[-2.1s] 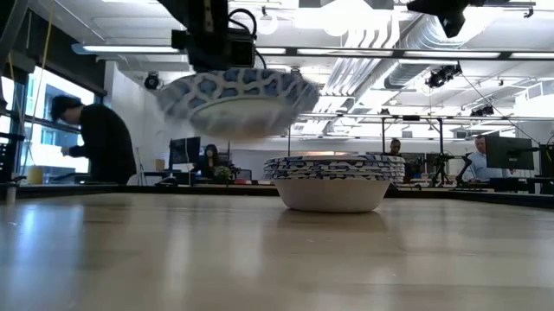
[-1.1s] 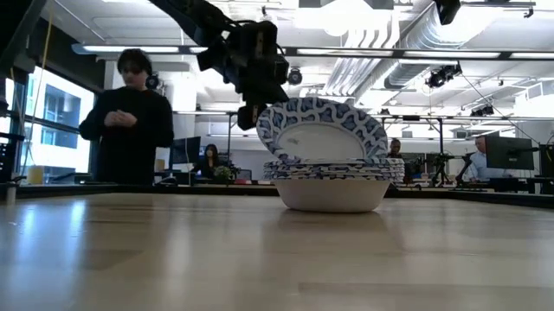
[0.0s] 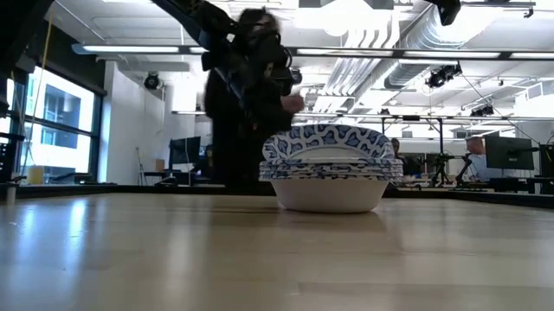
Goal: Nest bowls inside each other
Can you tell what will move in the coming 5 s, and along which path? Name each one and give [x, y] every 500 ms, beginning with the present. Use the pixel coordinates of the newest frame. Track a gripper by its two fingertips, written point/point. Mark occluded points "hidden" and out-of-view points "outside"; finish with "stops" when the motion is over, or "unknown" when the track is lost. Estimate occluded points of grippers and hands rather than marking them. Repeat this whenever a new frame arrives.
blue patterned paper bowl: [328, 155] [330, 154] [330, 157] [330, 158] [330, 158] [330, 161] [329, 169] [329, 174] stops
robot's left gripper: [288, 132]/[289, 129] [289, 134]/[289, 132] [288, 135]/[293, 116] [269, 150]/[279, 133] [291, 138]/[300, 121] [307, 123]/[310, 117] [311, 136]/[312, 134] [310, 128]/[311, 125] [306, 41]/[304, 27] [274, 19]/[274, 6] [238, 34]/[242, 25]
robot's right gripper: outside outside outside outside outside outside outside outside outside/[401, 10] outside outside

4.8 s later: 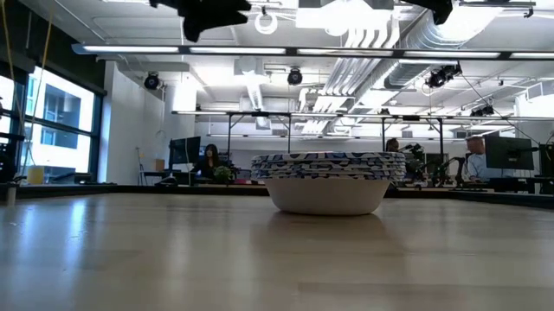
robot's left gripper: [249, 18]/[252, 7] [229, 59]/[232, 49] [198, 78]/[201, 69] [172, 85]/[173, 76] [147, 83]/[146, 73] [135, 74]/[131, 63] [138, 96]/[133, 86] [125, 84]/[113, 73] [119, 83]/[103, 70] [134, 79]/[124, 68] [136, 76]/[126, 64]
robot's right gripper: outside outside outside outside/[391, 3] outside/[391, 5] outside/[381, 9] [376, 5]/[377, 16] [376, 6]/[377, 17] [384, 20]/[383, 30] [393, 9]/[386, 18] outside/[370, 3]

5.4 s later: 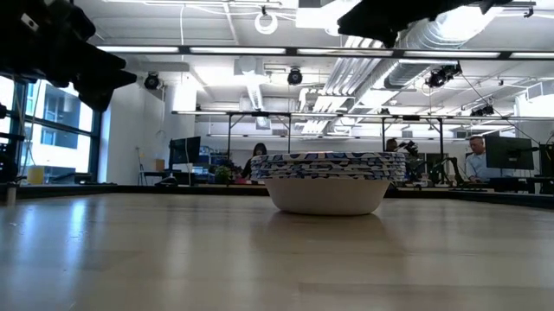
robot's left gripper: [135, 78]/[125, 66] [132, 85]/[122, 72] [136, 78]/[127, 65] [138, 78]/[131, 66] [139, 79]/[133, 67] [142, 78]/[137, 66] [145, 56]/[139, 43] [138, 45]/[129, 33] [133, 47]/[127, 40] [136, 64]/[131, 58] [135, 63]/[130, 58]
robot's right gripper: [340, 24]/[340, 31] [362, 1]/[362, 9] outside outside [450, 7]/[448, 15] [441, 17]/[437, 25] [448, 24]/[439, 34] [453, 49]/[442, 57] [453, 70]/[443, 75] [446, 73]/[438, 78] [447, 74]/[439, 77]

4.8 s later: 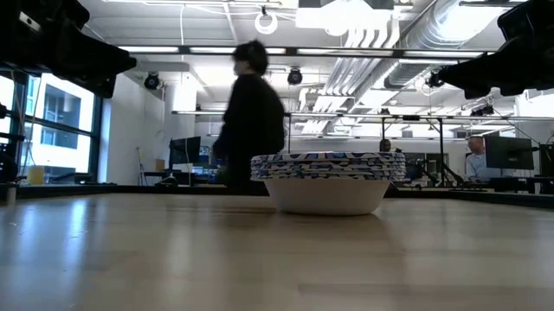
robot's left gripper: [135, 63]/[130, 57] [137, 57]/[132, 52] [143, 62]/[140, 57] [140, 54]/[135, 49] [124, 38]/[116, 34] [129, 47]/[121, 44] [127, 63]/[118, 60] [129, 68]/[120, 64] stops
robot's right gripper: [446, 74]/[438, 78] [446, 75]/[438, 78] [439, 79]/[434, 80] [456, 68]/[446, 73] [450, 59]/[441, 65] [447, 60]/[439, 65] [446, 67]/[438, 72] stops

